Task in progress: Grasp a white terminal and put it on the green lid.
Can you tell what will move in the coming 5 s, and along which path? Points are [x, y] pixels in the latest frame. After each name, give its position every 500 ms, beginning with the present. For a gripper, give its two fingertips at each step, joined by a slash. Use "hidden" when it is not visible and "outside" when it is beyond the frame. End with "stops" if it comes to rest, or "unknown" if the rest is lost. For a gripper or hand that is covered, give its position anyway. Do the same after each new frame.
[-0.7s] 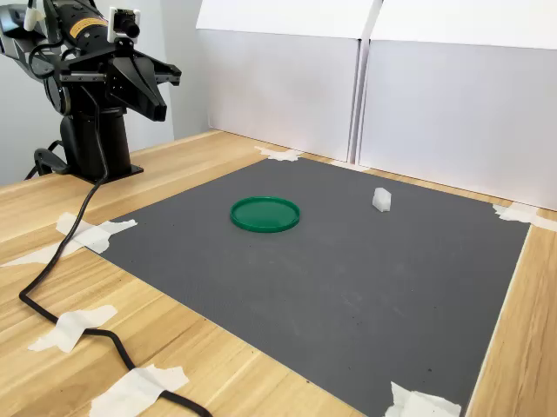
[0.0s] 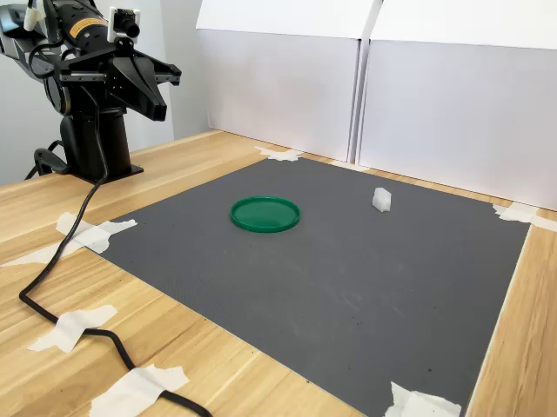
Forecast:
gripper: [162, 116]/[162, 116] [162, 120]/[162, 120] [163, 124]/[163, 124] [192, 82]/[192, 82] [238, 152]/[238, 152] [285, 142]/[285, 142] [328, 113]/[328, 113] [342, 130]/[343, 133] [351, 137]/[360, 156] [366, 167]/[377, 189] [378, 180]/[387, 207]

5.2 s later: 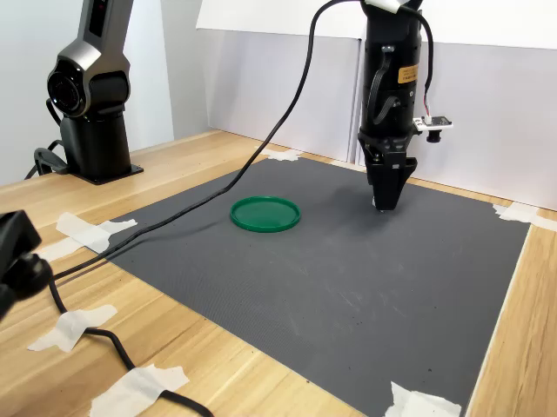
white terminal block: [381, 200] hidden hidden [318, 160] [286, 165] [265, 177] [263, 192] [263, 202] stops
gripper: [376, 183]/[385, 210] [374, 192]/[380, 213] [377, 196]/[379, 208] [344, 165]/[345, 176] [284, 156]/[279, 166] [263, 175]/[254, 185] [266, 193]/[257, 205] [268, 190]/[255, 212] [278, 115]/[274, 117] [194, 105]/[194, 105] [184, 121]/[184, 121]

